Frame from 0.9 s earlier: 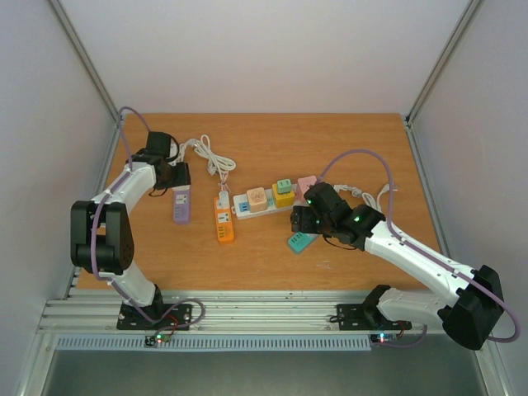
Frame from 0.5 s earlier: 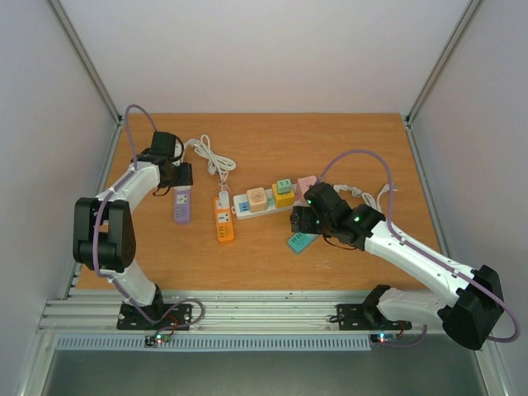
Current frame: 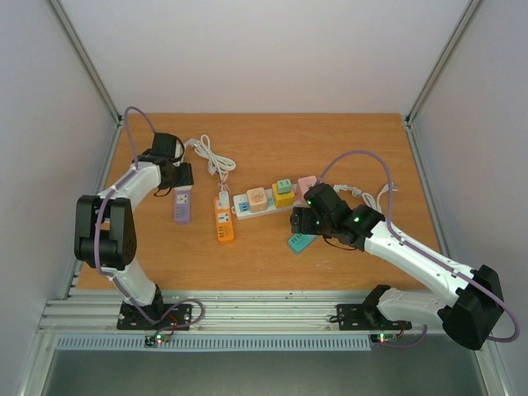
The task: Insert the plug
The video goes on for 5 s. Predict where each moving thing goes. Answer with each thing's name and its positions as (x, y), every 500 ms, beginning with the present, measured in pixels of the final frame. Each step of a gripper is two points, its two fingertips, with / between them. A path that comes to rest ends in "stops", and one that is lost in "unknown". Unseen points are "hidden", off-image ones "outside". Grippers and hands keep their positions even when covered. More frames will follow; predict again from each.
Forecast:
robot's left gripper: (175, 180)/(193, 178) (177, 180)/(194, 177) (171, 179)/(197, 177) (174, 173)/(193, 171) (176, 172)/(190, 171) (180, 169)/(192, 170) (176, 170)/(201, 170) (168, 186)/(193, 180) (176, 176)/(192, 171) (179, 174)/(195, 172) (180, 174)/(196, 172)

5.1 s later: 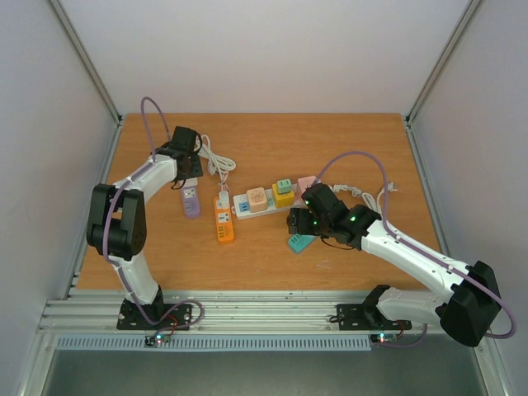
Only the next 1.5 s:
robot's left gripper: (181, 175)/(197, 173) (176, 188)/(199, 185) (160, 167)/(192, 161) (147, 181)/(179, 177)
robot's right gripper: (287, 223)/(312, 214) (288, 218)/(313, 209) (294, 214)/(321, 205) (324, 210)/(358, 201)

